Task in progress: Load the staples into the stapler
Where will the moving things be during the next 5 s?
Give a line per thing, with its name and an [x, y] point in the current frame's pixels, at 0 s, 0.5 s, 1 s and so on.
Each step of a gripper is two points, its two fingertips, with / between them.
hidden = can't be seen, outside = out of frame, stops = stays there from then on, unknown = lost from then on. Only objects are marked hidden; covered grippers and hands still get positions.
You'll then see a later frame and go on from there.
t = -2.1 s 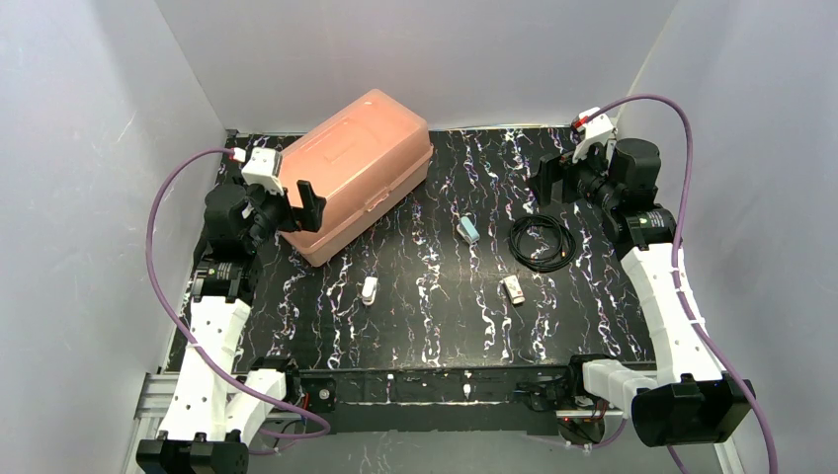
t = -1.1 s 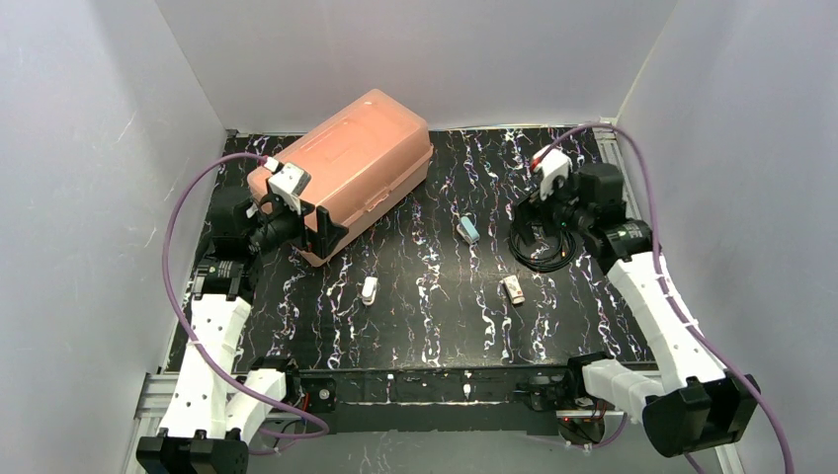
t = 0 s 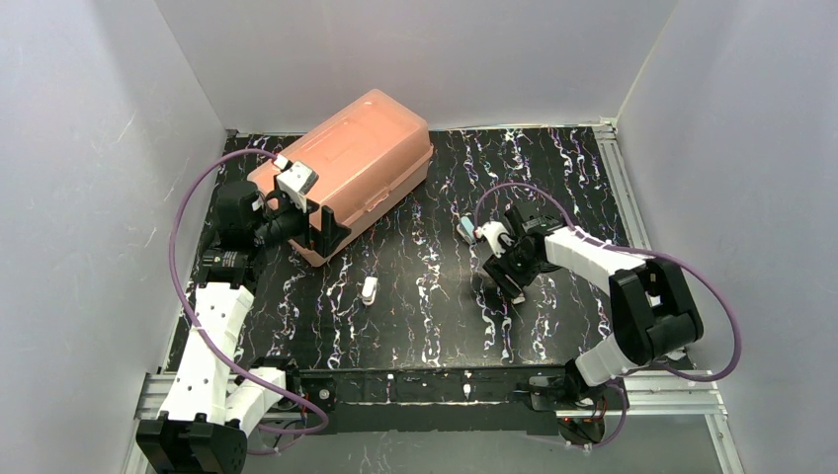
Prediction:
small staple box: [513, 289] [493, 294] [454, 300] [453, 300] [453, 300] [454, 299] [456, 295] [456, 292] stops
robot's left gripper: [319, 203]/[349, 229] [321, 203]/[352, 228] [323, 206]/[353, 232] [389, 249]/[398, 282] [437, 279]/[433, 311] [448, 285]/[445, 306] [446, 283]/[447, 293] [443, 273]/[448, 296] [452, 282]/[451, 297] stops
robot's right gripper: [506, 297]/[520, 281] [487, 298]/[491, 290] [449, 312]/[451, 282] [480, 283]/[490, 261] [488, 280]/[498, 271] [484, 282]/[490, 277] [479, 288]/[484, 285] [476, 287]/[481, 285] [476, 286]/[481, 285] [471, 285]/[476, 283] [469, 284]/[473, 283]

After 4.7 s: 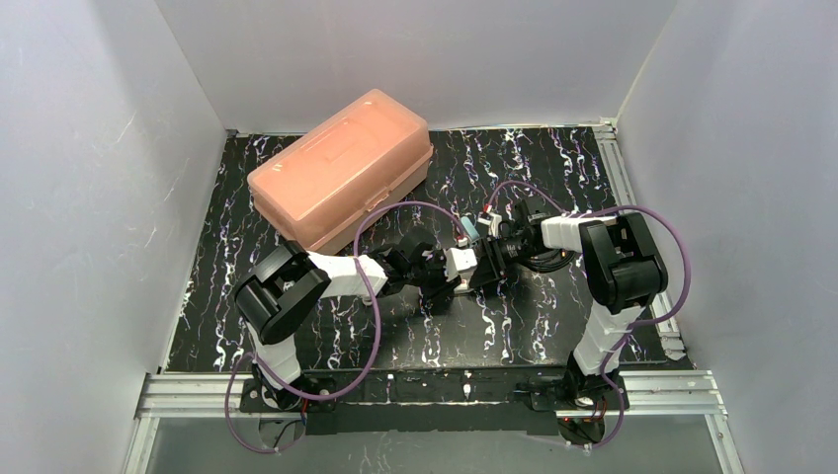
robot's left gripper: [450, 280]/[452, 291] [450, 278]/[453, 291] [450, 278]/[453, 291] [451, 278]/[453, 291] [452, 281]/[454, 291] [453, 281]/[454, 293] [452, 281]/[454, 293] [450, 274]/[453, 299] [425, 256]/[436, 287] [417, 251]/[430, 281] [417, 248]/[431, 278]
robot's right gripper: [469, 284]/[474, 283] [468, 283]/[471, 283] [468, 284]/[469, 283] [467, 283]/[468, 283] [469, 283]/[469, 283] [477, 282]/[477, 282] [488, 281]/[488, 281] [489, 274]/[496, 272] [484, 229]/[502, 220] [460, 228]/[475, 217] [466, 223]/[471, 219]

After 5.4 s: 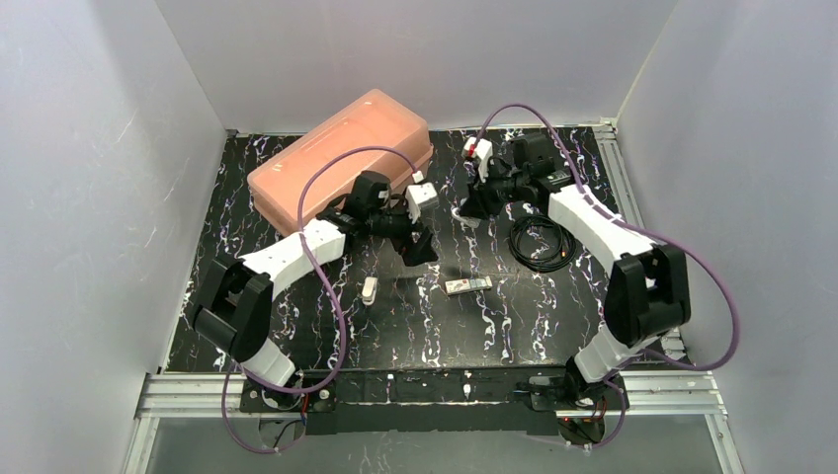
light blue mini stapler: [467, 216] [464, 222] [463, 226] [463, 230] [468, 234] [472, 237] [478, 236] [473, 243] [470, 249] stops
robot's left gripper: [426, 228]/[437, 257] [444, 232]/[446, 255] [453, 242]/[453, 263] [458, 250]/[458, 258] [457, 247]/[459, 255] [457, 246]/[459, 254] [437, 238]/[448, 261] [418, 237]/[427, 270] [398, 244]/[406, 279] [393, 245]/[402, 280] [382, 247]/[392, 282]
robot's right gripper: [460, 212]/[464, 205] [455, 240]/[456, 234] [451, 243]/[452, 237] [452, 241]/[453, 235] [470, 232]/[472, 227] [478, 235]/[480, 230] [490, 223]/[494, 218] [476, 231]/[480, 226] [473, 237]/[476, 231] [474, 244]/[478, 235] [475, 246]/[480, 234]

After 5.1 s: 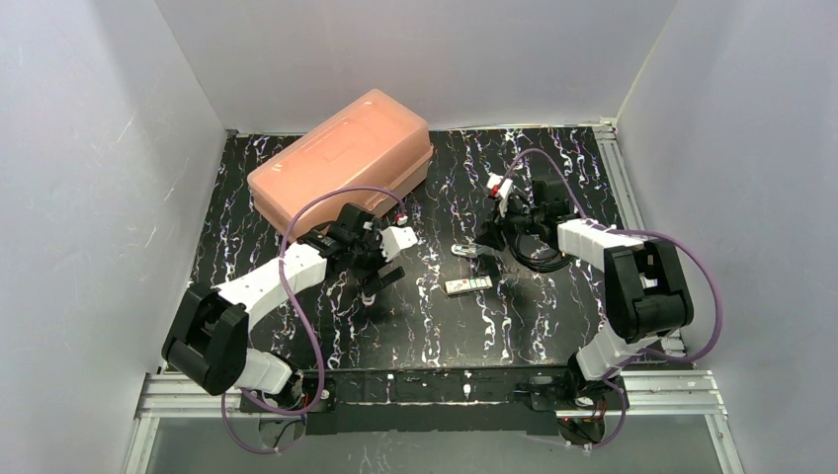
white mini stapler: [369, 291] [383, 287] [399, 284] [409, 282] [409, 284] [409, 284] [411, 273] [414, 247] [415, 246] [423, 242] [432, 242]
robot's left gripper: [371, 251]/[383, 285] [356, 276]/[369, 298] [392, 281]/[394, 289] [388, 268]/[393, 303] [362, 262]/[373, 299] [349, 269]/[363, 304] [354, 270]/[367, 304] [388, 241]/[395, 274] [412, 253]/[414, 272] [420, 250]/[421, 259] [424, 243]/[425, 252]
robot's right gripper: [475, 239]/[482, 226] [478, 230]/[485, 217] [482, 227]/[489, 214] [465, 250]/[470, 233] [418, 288]/[416, 266] [402, 294]/[398, 275] [402, 286]/[401, 278] [407, 249]/[407, 241] [406, 251]/[406, 243] [422, 239]/[423, 232] [453, 239]/[454, 231]

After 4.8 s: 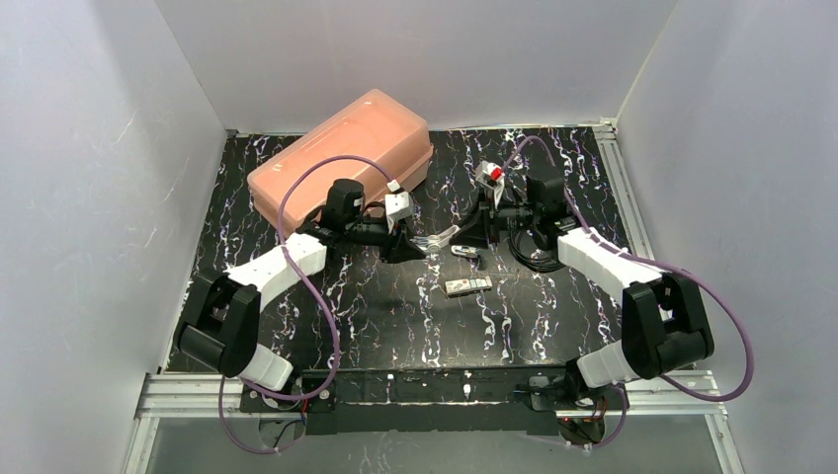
white mini stapler: [433, 242] [429, 254] [427, 271] [424, 276] [417, 279] stops
robot's left gripper: [423, 243]/[424, 253] [412, 261]/[415, 270] [411, 277]/[415, 286] [410, 277]/[415, 289] [404, 265]/[415, 296] stops
robot's right gripper: [449, 236]/[450, 230] [467, 243]/[472, 227] [483, 258]/[489, 240] [490, 274]/[497, 256] [483, 283]/[489, 269] [479, 285]/[485, 275] [477, 282]/[481, 276] stops

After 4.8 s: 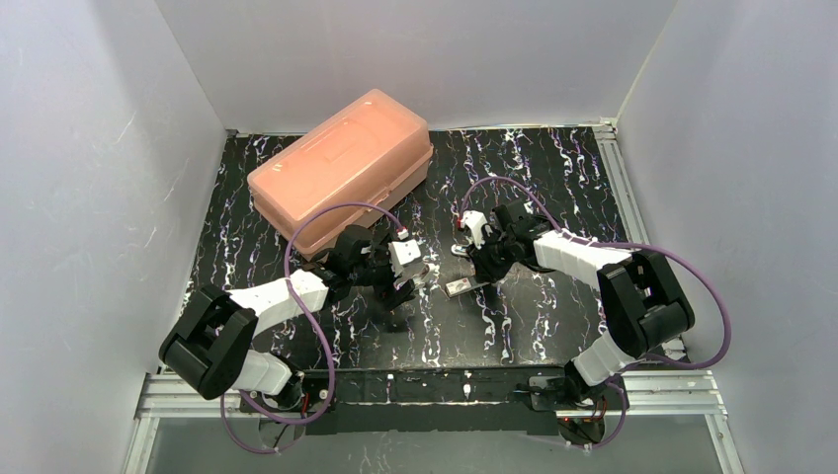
robot's right gripper: [478, 278]/[481, 274] [478, 279]/[482, 272] [479, 277]/[481, 274] [480, 275]/[482, 272] [480, 278]/[484, 272] [481, 278]/[484, 274] [482, 274]/[484, 271] [478, 287]/[479, 284] [478, 313]/[479, 296] [491, 326]/[491, 307] [492, 327]/[491, 312]

